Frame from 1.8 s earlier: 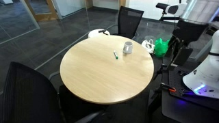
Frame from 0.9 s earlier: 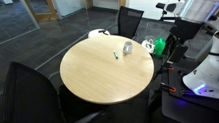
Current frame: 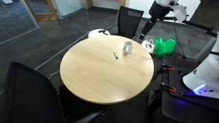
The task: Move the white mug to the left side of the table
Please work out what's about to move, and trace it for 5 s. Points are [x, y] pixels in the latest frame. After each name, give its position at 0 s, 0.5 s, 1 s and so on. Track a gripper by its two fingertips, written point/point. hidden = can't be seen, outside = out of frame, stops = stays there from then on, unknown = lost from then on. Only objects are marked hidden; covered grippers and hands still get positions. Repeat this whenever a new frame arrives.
gripper: [146, 32]/[141, 39] [141, 29]/[135, 33] [137, 31]/[131, 35] [136, 32]/[129, 36] [135, 34]/[128, 38] [131, 36]/[124, 40] [128, 39]/[121, 42] [126, 42]/[119, 45] [127, 44]/[120, 46] [127, 46]/[121, 47] [124, 47]/[123, 47]

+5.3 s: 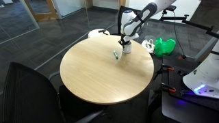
white mug: [127, 47] [126, 48] [125, 51] [123, 55] [121, 59] [118, 64] [113, 67] [110, 70] [108, 70] stops
gripper: [124, 47]/[123, 47] [123, 48]/[123, 48] [123, 51]/[122, 52] [121, 56]/[121, 56] [119, 61]/[118, 61] [116, 64]/[116, 65] [112, 67]/[111, 68] [107, 71]/[107, 72] [105, 72]/[104, 72] [104, 69]/[102, 72] [105, 66]/[101, 71]

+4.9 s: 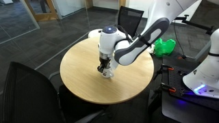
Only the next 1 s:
gripper: [104, 67]/[101, 72] [109, 60]/[102, 67] [115, 49]/[108, 57]

